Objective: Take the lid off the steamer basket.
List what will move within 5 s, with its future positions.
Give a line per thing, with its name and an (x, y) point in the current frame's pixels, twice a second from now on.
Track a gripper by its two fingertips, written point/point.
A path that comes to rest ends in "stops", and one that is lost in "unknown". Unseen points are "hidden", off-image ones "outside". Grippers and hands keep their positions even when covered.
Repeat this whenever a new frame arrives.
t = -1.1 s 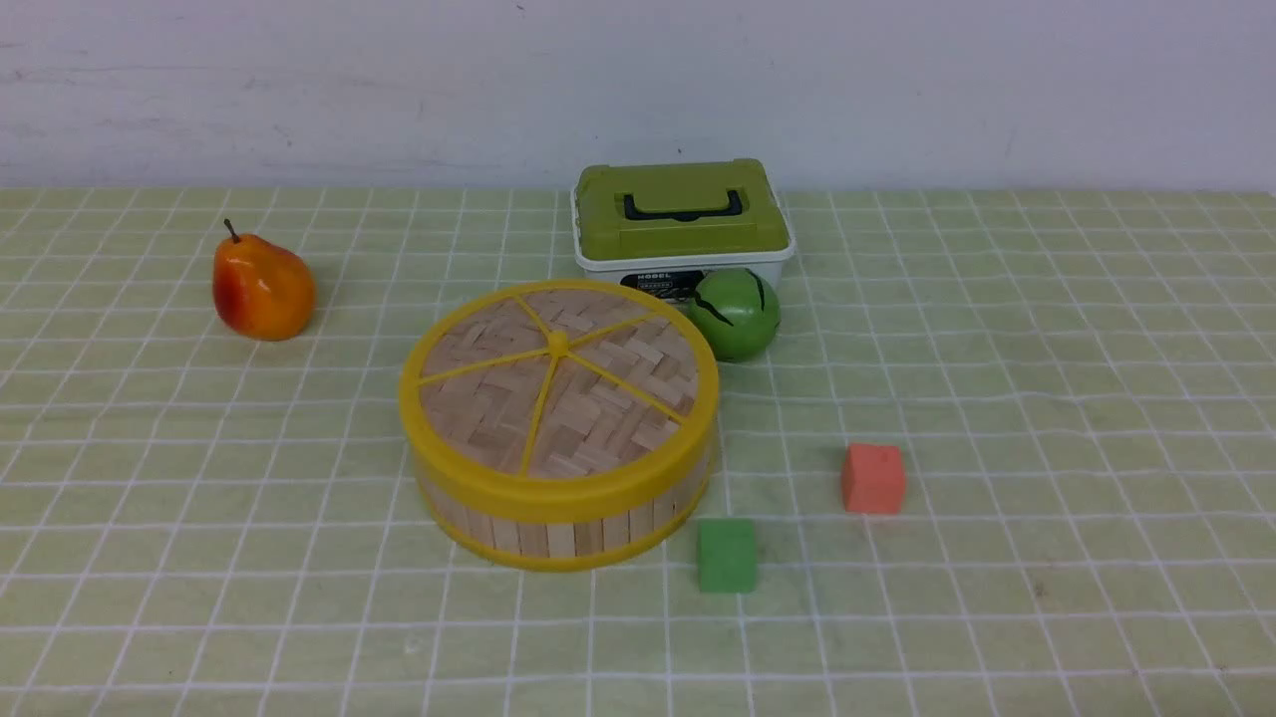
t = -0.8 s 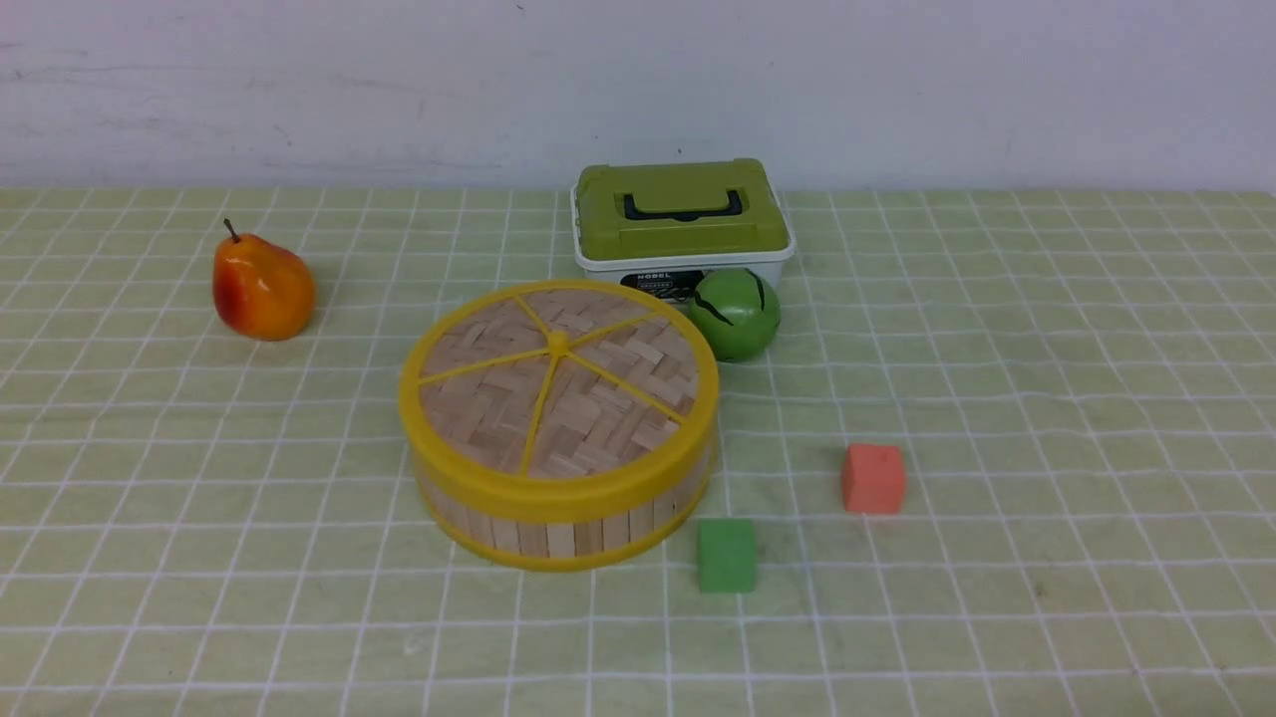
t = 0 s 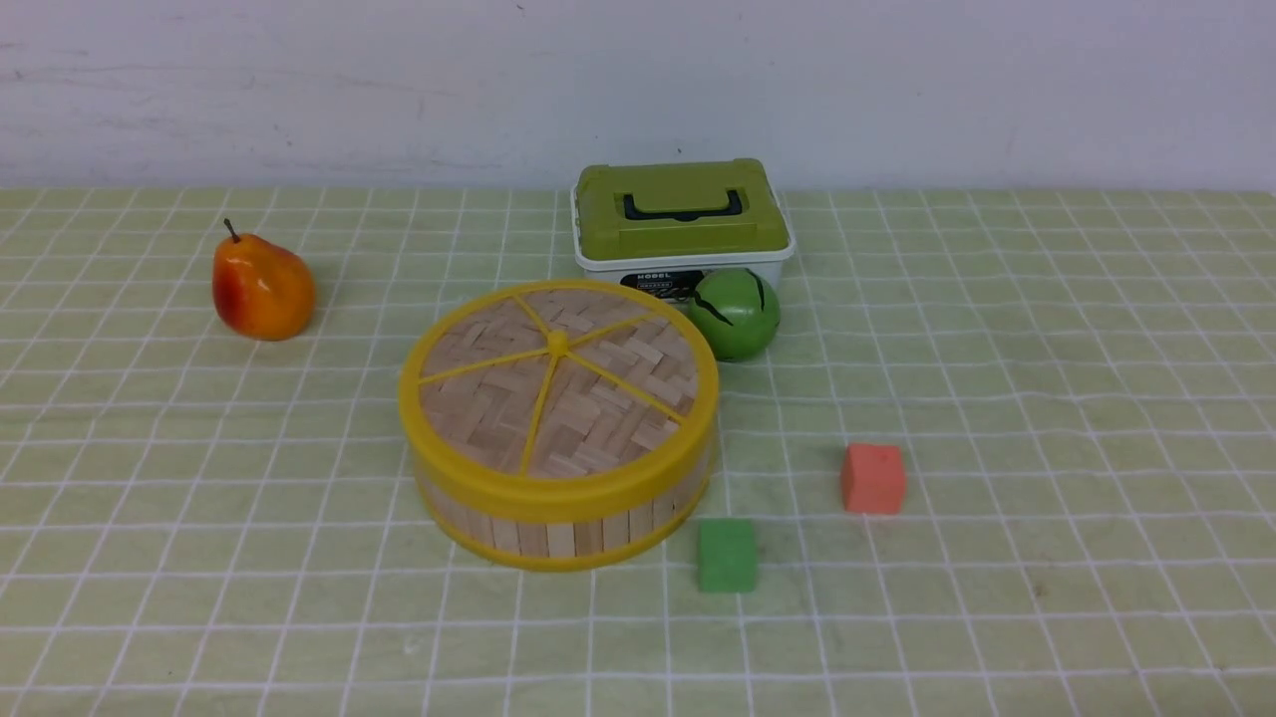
woven steamer lid with yellow rim: (558, 392) (558, 392) (558, 392) (558, 392) (558, 392) (558, 392) (558, 392) (558, 392) (537, 330) (413, 327) (216, 424)
robot's left gripper: outside outside outside (51, 107)/(51, 107) (467, 248)/(467, 248) (529, 278)/(577, 287) (549, 322)/(595, 331) (553, 339)/(582, 345) (557, 320)/(575, 323) (336, 109)/(360, 115) (120, 346)/(144, 344)

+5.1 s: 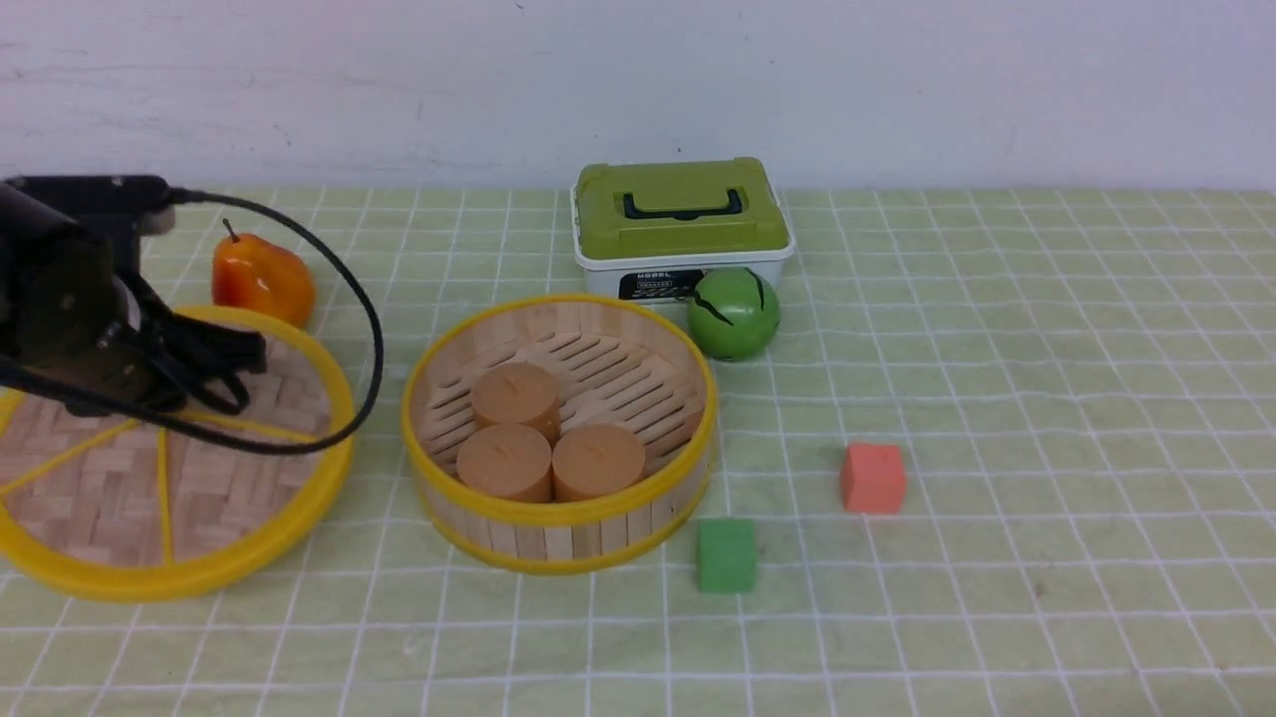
woven steamer lid with yellow rim: (163, 450) (237, 484) stops
robot's left gripper: (157, 391)/(179, 390) (219, 419)/(251, 415) outside outside outside outside outside stops

